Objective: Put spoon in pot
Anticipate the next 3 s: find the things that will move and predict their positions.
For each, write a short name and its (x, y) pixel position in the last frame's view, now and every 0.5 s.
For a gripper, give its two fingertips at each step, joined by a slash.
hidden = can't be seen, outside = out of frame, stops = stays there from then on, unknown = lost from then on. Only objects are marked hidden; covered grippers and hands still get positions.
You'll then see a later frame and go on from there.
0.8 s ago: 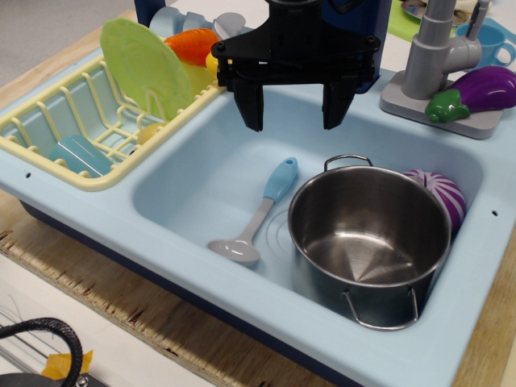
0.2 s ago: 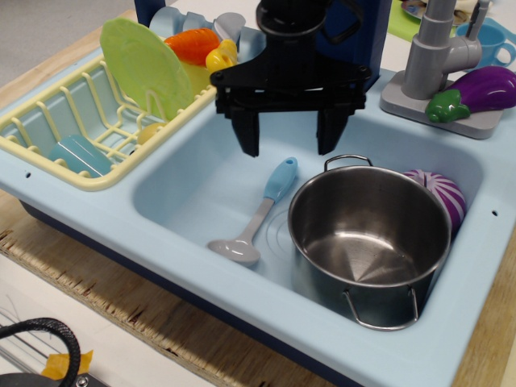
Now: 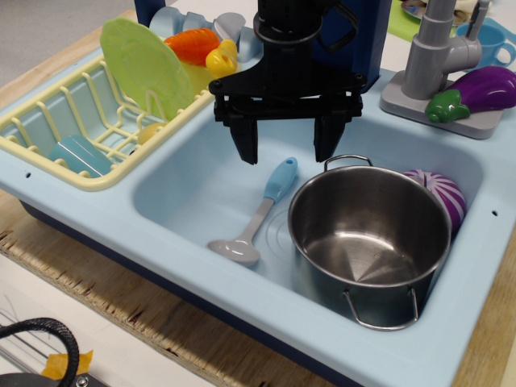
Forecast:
gray spoon with blue handle: (257, 216) (257, 216) (257, 216) (255, 217) (265, 219) (264, 154) (263, 115)
black robot gripper: (252, 164)/(320, 161) (249, 177)/(316, 175) (248, 193)/(311, 189) (251, 201)/(296, 198) (255, 204)/(281, 202) (252, 135)/(283, 137) (251, 94)/(284, 98)

